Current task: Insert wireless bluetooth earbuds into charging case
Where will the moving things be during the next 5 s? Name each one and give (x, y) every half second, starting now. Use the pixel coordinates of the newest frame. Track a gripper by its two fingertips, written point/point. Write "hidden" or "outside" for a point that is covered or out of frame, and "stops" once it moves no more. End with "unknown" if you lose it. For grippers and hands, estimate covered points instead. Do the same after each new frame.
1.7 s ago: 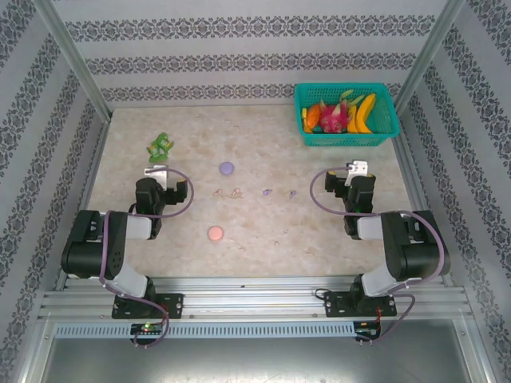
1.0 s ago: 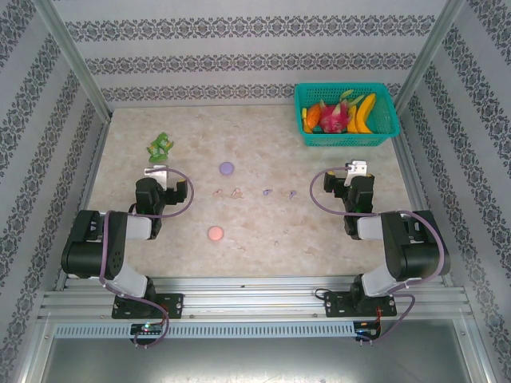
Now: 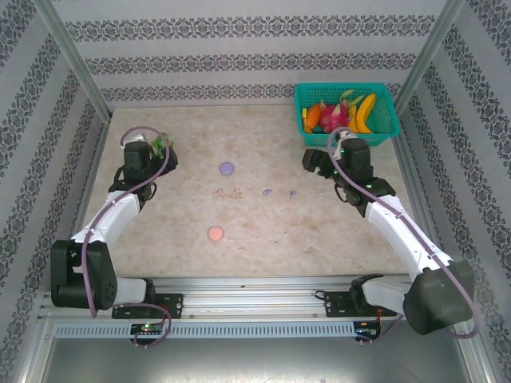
robot's left gripper: (142, 163)/(168, 153) (160, 194)/(181, 178) (167, 201)/(188, 185) (159, 193)/(179, 175) (163, 194)/(181, 176) (164, 194)/(182, 174) (166, 193)/(183, 173) (166, 193)/(183, 173) (167, 193)/(183, 173) (168, 187)/(185, 167) (174, 181)/(190, 161)
robot's right gripper: (306, 153)/(330, 158) (259, 207)/(283, 207) (229, 191)/(253, 188) (222, 168)/(243, 164) (219, 170)/(238, 163) (218, 169)/(236, 161) (219, 169)/(234, 162) (219, 169)/(230, 164) (220, 167)/(231, 162) (224, 164)/(235, 159) (240, 189)/(252, 183)

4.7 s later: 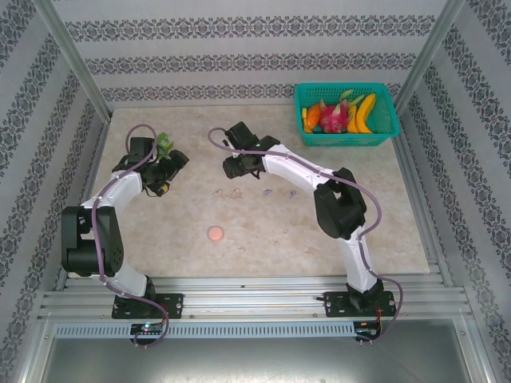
purple round charging case: hidden hidden hidden hidden (273, 227) hidden (261, 218) (263, 219) hidden hidden hidden
robot's left gripper: (169, 182)/(186, 162) (181, 181)/(198, 162) (195, 183)/(214, 166) (194, 188)/(213, 171) (196, 180)/(216, 164) (195, 180)/(216, 164) (195, 181)/(216, 165) (195, 181)/(215, 165) (195, 183)/(215, 168) stops
robot's right gripper: (228, 168)/(240, 163) (251, 208)/(263, 202) (263, 229)/(277, 223) (264, 229)/(284, 227) (263, 235)/(283, 239) (252, 224)/(272, 229) (250, 214)/(270, 220) (251, 218)/(273, 218) stops

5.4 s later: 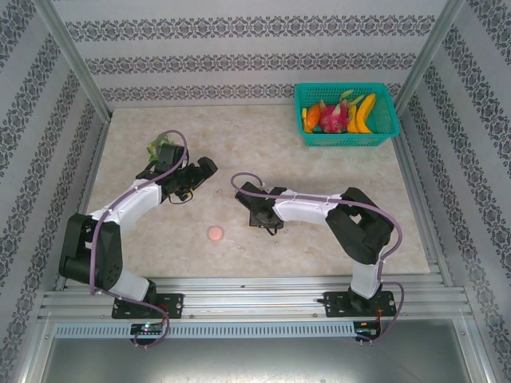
robot's left gripper: (195, 187)/(214, 170) (215, 191)/(233, 179) (240, 195)/(259, 189) (260, 192)/(274, 190) (267, 183)/(280, 180) (273, 179)/(282, 177) (277, 177)/(282, 176) (278, 177)/(281, 176) (271, 176)/(274, 175) (271, 176)/(273, 177) (271, 182)/(274, 182)
robot's right gripper: (257, 218)/(271, 219) (264, 203)/(278, 207) (273, 175)/(283, 184) (273, 166)/(281, 177) (273, 168)/(280, 179) (273, 166)/(279, 177) (273, 166)/(279, 177) (273, 165)/(281, 178) (295, 149)/(305, 167) (290, 180)/(304, 187) (277, 178)/(290, 182)

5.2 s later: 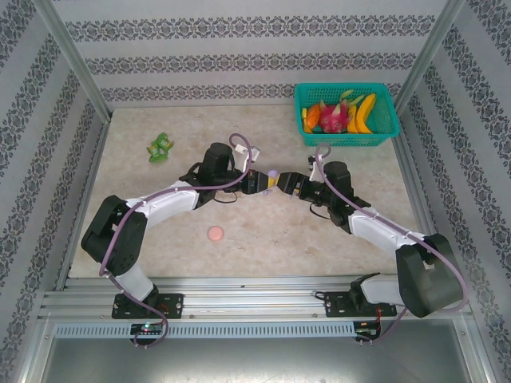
robot's right gripper: (277, 176)/(290, 180) (283, 178)/(295, 183) (286, 173)/(298, 177) (275, 178)/(287, 181) (279, 179)/(290, 183) (290, 176)/(300, 180) (286, 178)/(292, 180) (284, 174)/(289, 175) (281, 172)/(286, 173) (280, 170)/(282, 170) (281, 171)/(281, 171)

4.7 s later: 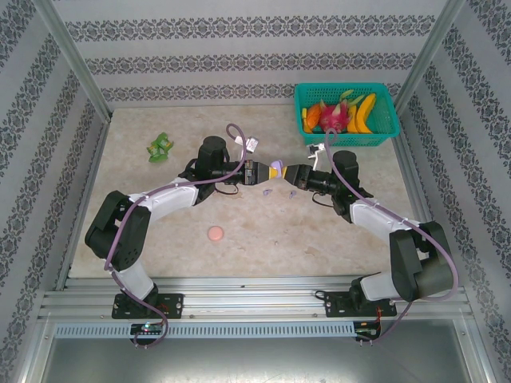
purple round charging case: (276, 168) (278, 169) (279, 171) (275, 167) (273, 168) (271, 170) (269, 167) (269, 165) (269, 166) (269, 166) (266, 168)
robot's left gripper: (275, 172)/(277, 173) (275, 173)/(278, 173) (253, 159)/(268, 163) (229, 130)/(253, 143) (243, 134)/(262, 149) (252, 148)/(266, 160) (256, 164)/(265, 171) (259, 169)/(266, 174) (264, 169)/(268, 172) (266, 172)/(268, 174) (262, 173)/(264, 175)
robot's right gripper: (280, 170)/(281, 170) (281, 171)/(281, 171) (283, 173)/(283, 173) (279, 165)/(279, 165) (284, 164)/(284, 164) (279, 165)/(279, 165) (276, 159)/(276, 159) (275, 160)/(275, 160) (274, 161)/(274, 161) (275, 163)/(275, 163) (280, 158)/(296, 151)

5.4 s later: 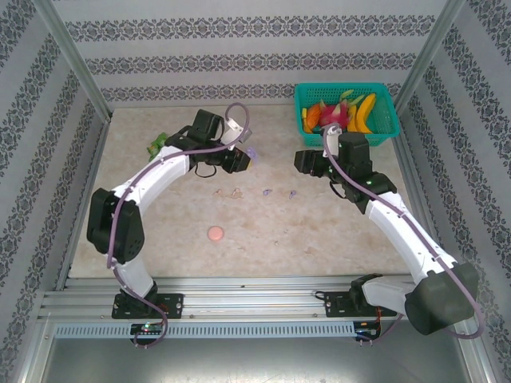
purple round charging case: (250, 156) (235, 152) (231, 138) (228, 137) (226, 136) stops
robot's left gripper: (247, 160)/(250, 162) (235, 158)/(238, 160) (231, 143)/(235, 145) (227, 140)/(231, 142) stops
robot's right gripper: (296, 152)/(313, 152) (279, 174)/(293, 177) (262, 174)/(274, 176) (257, 177)/(268, 179) (256, 184)/(266, 185) (255, 198)/(265, 199) (262, 185)/(274, 189) (256, 180)/(267, 184) (249, 183)/(260, 186) (247, 187)/(257, 189) (246, 191)/(255, 192)

